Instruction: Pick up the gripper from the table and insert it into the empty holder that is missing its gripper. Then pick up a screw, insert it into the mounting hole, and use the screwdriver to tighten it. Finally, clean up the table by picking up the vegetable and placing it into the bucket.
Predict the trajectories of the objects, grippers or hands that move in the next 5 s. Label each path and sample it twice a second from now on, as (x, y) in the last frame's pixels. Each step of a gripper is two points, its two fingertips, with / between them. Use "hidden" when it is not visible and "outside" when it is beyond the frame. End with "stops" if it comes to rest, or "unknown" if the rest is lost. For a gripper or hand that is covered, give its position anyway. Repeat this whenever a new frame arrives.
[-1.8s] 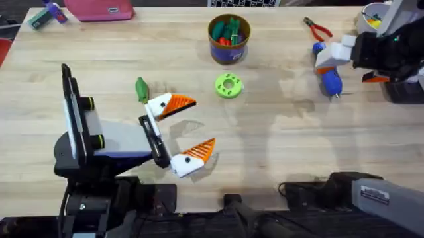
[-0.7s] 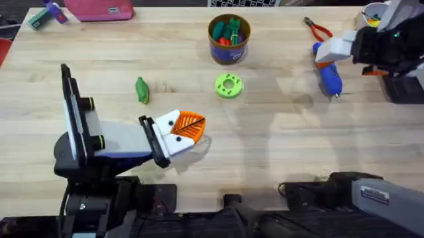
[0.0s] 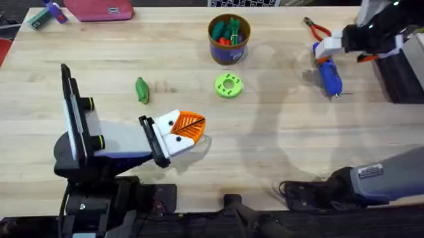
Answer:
blue electric screwdriver: (328, 70) (328, 70) (328, 70) (328, 69) (327, 69) (330, 35) (327, 7) (295, 7) (263, 8) (214, 24) (166, 41)
robot's right gripper: (325, 59)/(359, 59) (318, 53)/(348, 50) (313, 63)/(339, 60) (324, 62)/(326, 61) (325, 61)/(325, 61) (324, 27)/(324, 27) outside outside outside outside outside

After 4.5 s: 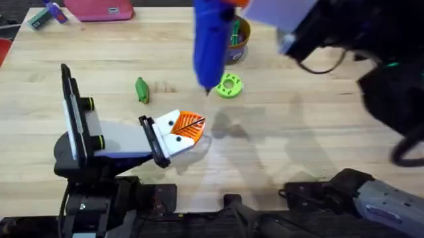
blue electric screwdriver: (214, 24) (166, 41) (137, 52) (133, 55) (129, 59) (125, 63) (126, 66) stops
robot's right gripper: outside outside (119, 37)/(119, 37) (111, 55)/(111, 55) (113, 65)/(113, 65) (114, 65)/(114, 65) (115, 69)/(115, 69) (119, 64)/(119, 64) (119, 64)/(119, 64) (117, 68)/(117, 68) (118, 68)/(118, 68)

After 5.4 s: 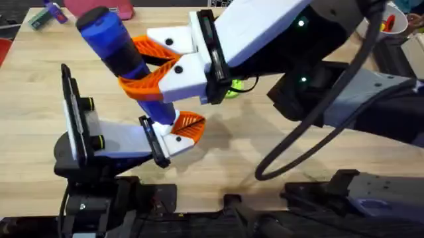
blue electric screwdriver: (129, 67) (126, 48) (161, 44) (253, 60) (292, 80) (290, 88) stops
robot's left gripper: (207, 121)/(207, 121) (207, 121)/(207, 121) (207, 121)/(207, 121) (207, 121)/(207, 121) (207, 121)/(207, 121) (207, 121)/(207, 121) (198, 104)/(216, 138) (183, 90)/(209, 117) (137, 48)/(177, 66) (129, 46)/(167, 56) (106, 81)/(141, 73)
robot's right gripper: (118, 68)/(118, 68) (110, 53)/(110, 53) (141, 19)/(141, 19) (261, 36)/(261, 36) (279, 76)/(279, 76) (276, 91)/(279, 77) (276, 76)/(290, 49) (290, 29)/(329, 7) (293, 28)/(334, 20) (294, 40)/(334, 36) (289, 63)/(326, 61)

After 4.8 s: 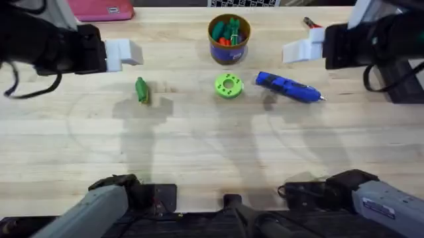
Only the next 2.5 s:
green toy corn cob: (142, 90) (142, 90) (140, 91) (172, 65) (204, 39) (223, 23)
robot's left gripper: (96, 66)/(136, 61) (123, 95)/(151, 86) (146, 92)/(146, 92) (153, 46)/(153, 46) (216, 0)/(216, 0) (233, 28)/(233, 28)
robot's right gripper: (291, 55)/(329, 52) (288, 63)/(325, 60) stops

